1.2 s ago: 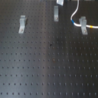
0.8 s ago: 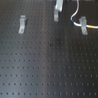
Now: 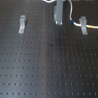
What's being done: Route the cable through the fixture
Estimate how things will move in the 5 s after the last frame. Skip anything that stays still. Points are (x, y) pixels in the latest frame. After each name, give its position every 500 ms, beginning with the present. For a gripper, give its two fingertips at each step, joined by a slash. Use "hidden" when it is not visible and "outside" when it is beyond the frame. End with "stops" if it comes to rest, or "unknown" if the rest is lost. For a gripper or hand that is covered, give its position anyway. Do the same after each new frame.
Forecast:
white cable with colored bands: (71, 12) (68, 14) (66, 15) (67, 16) (67, 15) (67, 15) (67, 15) (67, 14) (67, 14) (68, 16) (68, 19)
robot gripper: (59, 2)/(59, 0) (55, 3)/(55, 1) (52, 6)/(52, 4) (51, 10)/(51, 7) (52, 9)/(52, 7) (51, 10)/(51, 8) (51, 10)/(51, 9) (50, 11)/(52, 9) (51, 11)/(52, 9) (51, 9)/(52, 8) (52, 7)/(53, 6)

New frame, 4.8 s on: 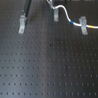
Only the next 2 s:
white cable with colored bands: (68, 19) (68, 19) (68, 18) (67, 19) (66, 18)
robot gripper: (51, 8)/(53, 6) (52, 7)/(53, 5) (51, 7)/(52, 6) (48, 7)/(49, 5) (46, 10)/(47, 8)

